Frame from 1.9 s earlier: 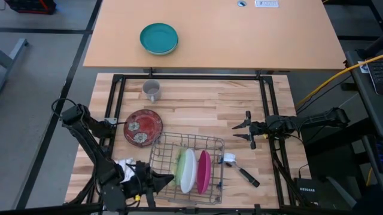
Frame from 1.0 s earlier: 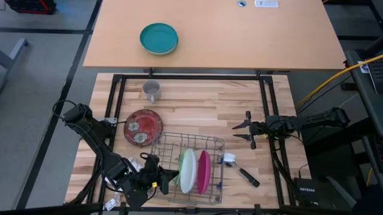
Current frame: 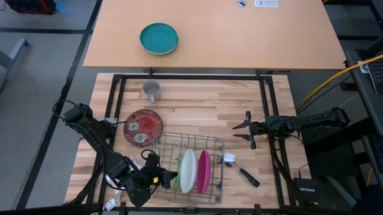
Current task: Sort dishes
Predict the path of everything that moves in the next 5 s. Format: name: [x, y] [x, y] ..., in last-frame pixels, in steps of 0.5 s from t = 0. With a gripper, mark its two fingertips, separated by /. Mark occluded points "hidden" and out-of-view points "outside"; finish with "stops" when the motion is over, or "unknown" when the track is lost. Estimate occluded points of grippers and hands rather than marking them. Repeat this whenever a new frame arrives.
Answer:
robot's left gripper: [178, 173]/[178, 173] [179, 173]/[179, 173] [183, 172]/[183, 172] [183, 173]/[183, 173] [178, 172]/[178, 172] [180, 166]/[180, 166] [180, 166]/[180, 166] [179, 168]/[181, 168] [176, 166]/[179, 167] [155, 143]/[157, 146] [134, 117]/[137, 119]

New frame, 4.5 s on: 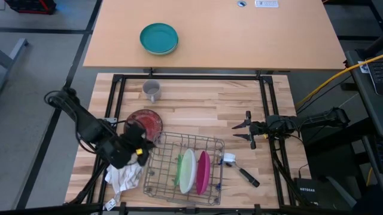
robot's left gripper: [155, 143]/[157, 146] [134, 117]/[137, 119] [121, 104]/[124, 105] [128, 112]/[131, 113] [128, 112]/[130, 113] [129, 114]/[133, 116] [127, 115]/[132, 117] [129, 116]/[133, 118] [130, 120]/[133, 121] [133, 121]/[133, 121] [133, 120]/[134, 120]

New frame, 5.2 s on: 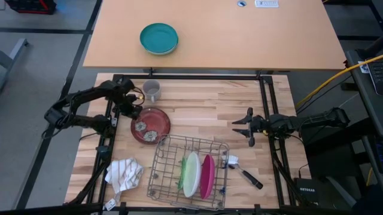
red floral plate: [150, 126] [151, 122] [153, 119] [156, 121] [160, 119] [165, 118] [168, 118] stops
robot's left gripper: [134, 119]/[135, 119] [135, 114]/[136, 114] [137, 113]/[137, 113] [140, 113]/[140, 113] [146, 109]/[146, 109] [151, 108]/[151, 108] [155, 106]/[155, 106] [158, 105]/[158, 105] [158, 105]/[158, 105] [159, 107]/[159, 107] [162, 103]/[162, 103]
robot's right gripper: [232, 129]/[232, 123] [233, 126]/[233, 120] [232, 123]/[232, 118] [222, 120]/[222, 114] [197, 110]/[197, 105] [183, 102]/[182, 98] [184, 107]/[184, 103] [183, 111]/[183, 107] stops

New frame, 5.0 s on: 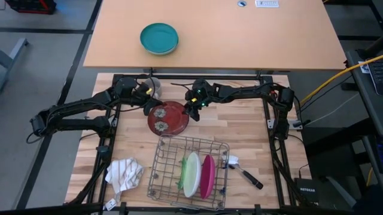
red floral plate: [168, 119] [165, 119] [165, 121] [164, 119] [163, 116] [170, 109] [190, 98] [209, 91] [213, 94] [215, 105] [221, 108]
robot's left gripper: [162, 103]/[162, 103] [163, 104]/[163, 104] [163, 105]/[163, 105] [163, 105]/[163, 105] [166, 95]/[166, 96] [158, 84]/[158, 86] [156, 91]/[156, 92] [158, 117]/[158, 117] [165, 144]/[165, 144] [168, 151]/[168, 151] [173, 132]/[173, 132]
robot's right gripper: [182, 114]/[183, 109] [178, 111]/[178, 107] [175, 118]/[175, 114] [174, 115]/[174, 114] [173, 113]/[173, 112] [176, 105]/[176, 104] [203, 91]/[204, 89] [226, 90]/[226, 89] [226, 90]/[227, 88] [228, 103]/[228, 102] [233, 106]/[234, 105]

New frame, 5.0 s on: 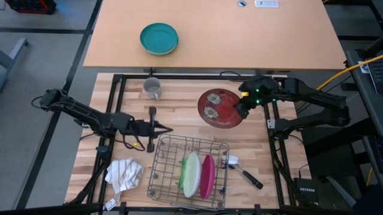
translucent green plate: [183, 173] [183, 173] [181, 175] [181, 175] [181, 175] [180, 175] [180, 176] [179, 175] [177, 174] [180, 169] [181, 164]
white plate: [192, 174] [192, 174] [190, 177] [190, 177] [190, 177] [190, 177] [190, 177] [188, 175] [186, 172] [188, 165] [189, 160]
pink plate: [208, 177] [208, 177] [206, 178] [206, 178] [206, 178] [205, 178] [205, 179] [203, 175] [201, 170] [202, 161] [203, 154]
red floral plate: [221, 108] [227, 113] [226, 126] [227, 143] [229, 160] [227, 164] [223, 165] [220, 162] [217, 159] [216, 151] [214, 143]
wire dish rack: [189, 172] [189, 172] [187, 174] [187, 174] [187, 174] [187, 174] [186, 174] [185, 172] [184, 171] [186, 164] [186, 159]
robot's left gripper: [173, 132]/[173, 132] [174, 116]/[174, 116] [174, 114]/[174, 114] [175, 117]/[175, 117] [175, 117]/[175, 117] [175, 117]/[175, 117] [174, 132]/[174, 132] [172, 140]/[172, 140] [168, 148]/[168, 148] [173, 134]/[173, 134] [174, 126]/[174, 126]
robot's right gripper: [233, 106]/[234, 105] [239, 112]/[240, 111] [238, 125]/[239, 125] [240, 138]/[241, 137] [239, 156]/[241, 156] [239, 163]/[240, 162] [233, 165]/[235, 165] [230, 164]/[232, 164] [226, 158]/[228, 158] [225, 151]/[227, 151] [223, 142]/[224, 141]

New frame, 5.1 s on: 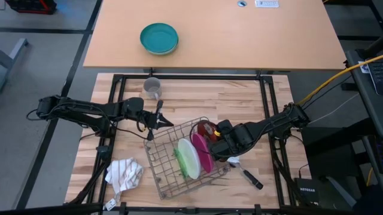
red floral plate: [213, 142] [210, 142] [206, 142] [205, 143] stops
robot's left gripper: [174, 126]/[174, 126] [174, 126]/[174, 126] [174, 126]/[174, 126] [174, 126]/[174, 126] [173, 127]/[173, 127] [173, 127]/[173, 127] [173, 127]/[173, 127] [173, 127]/[173, 127] [151, 111]/[151, 111] [133, 114]/[133, 114] [141, 119]/[141, 119]
robot's right gripper: [223, 141]/[224, 140] [220, 145]/[222, 144] [215, 145]/[218, 143] [209, 141]/[212, 139] [209, 141]/[212, 139] [205, 143]/[212, 140] [204, 144]/[211, 139] [202, 137]/[208, 131] [215, 108]/[220, 98] [237, 98]/[240, 87] [251, 110]/[254, 101]

